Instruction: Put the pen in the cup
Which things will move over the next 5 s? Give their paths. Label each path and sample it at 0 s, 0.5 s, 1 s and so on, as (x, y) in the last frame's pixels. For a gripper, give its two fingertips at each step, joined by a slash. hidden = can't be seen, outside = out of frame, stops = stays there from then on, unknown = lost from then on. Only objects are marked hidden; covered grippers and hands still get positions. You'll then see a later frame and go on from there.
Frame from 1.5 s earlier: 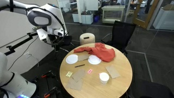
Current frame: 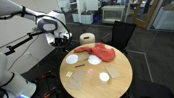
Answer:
gripper: (64, 54)/(61, 49) (70, 58)/(68, 52) (76, 61)/(75, 56) (80, 63)/(79, 58) (81, 64)/(79, 59) (81, 65)/(80, 60) (83, 66)/(82, 61) (84, 66)/(82, 62) (84, 66)/(83, 63) (85, 64)/(84, 63) (85, 64)/(85, 63)

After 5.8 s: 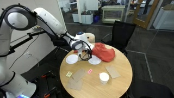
black pen: (87, 59) (88, 58) (89, 57) (91, 57) (94, 58) (98, 60) (101, 61) (104, 64) (106, 67) (106, 69) (107, 71)
gripper: (91, 58)/(91, 57) (94, 55)/(94, 54) (94, 55)/(94, 55) (96, 56)/(96, 56) (100, 57)/(100, 57) (104, 58)/(104, 57) (107, 59)/(107, 58) (110, 62)/(110, 61) (110, 64)/(111, 63) (109, 67)/(110, 67) (110, 69)/(111, 68)

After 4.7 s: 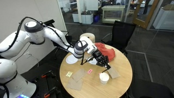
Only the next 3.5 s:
black pen: (106, 70) (107, 71) (107, 73) (107, 74) (107, 76) (104, 77) (103, 77) (103, 77)
gripper: (109, 68)/(110, 67) (110, 69)/(111, 69) (111, 71)/(112, 71) (111, 73)/(112, 72) (110, 74)/(112, 72) (108, 75)/(113, 70) (109, 70)/(115, 64) (107, 63)/(113, 57)

